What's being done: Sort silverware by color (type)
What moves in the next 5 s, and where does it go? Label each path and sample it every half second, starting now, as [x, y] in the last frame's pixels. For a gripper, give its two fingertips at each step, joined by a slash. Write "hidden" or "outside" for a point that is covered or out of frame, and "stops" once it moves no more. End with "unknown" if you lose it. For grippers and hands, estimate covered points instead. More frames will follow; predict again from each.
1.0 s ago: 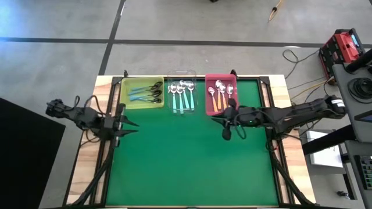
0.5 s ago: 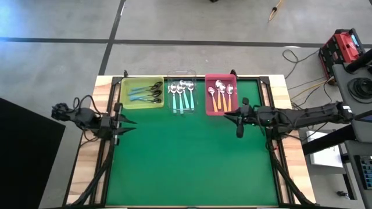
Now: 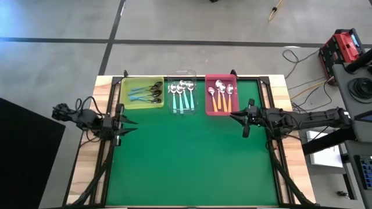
robot's left gripper: [138, 125]/[138, 128] [141, 127]/[141, 131] [145, 130]/[145, 133] stops

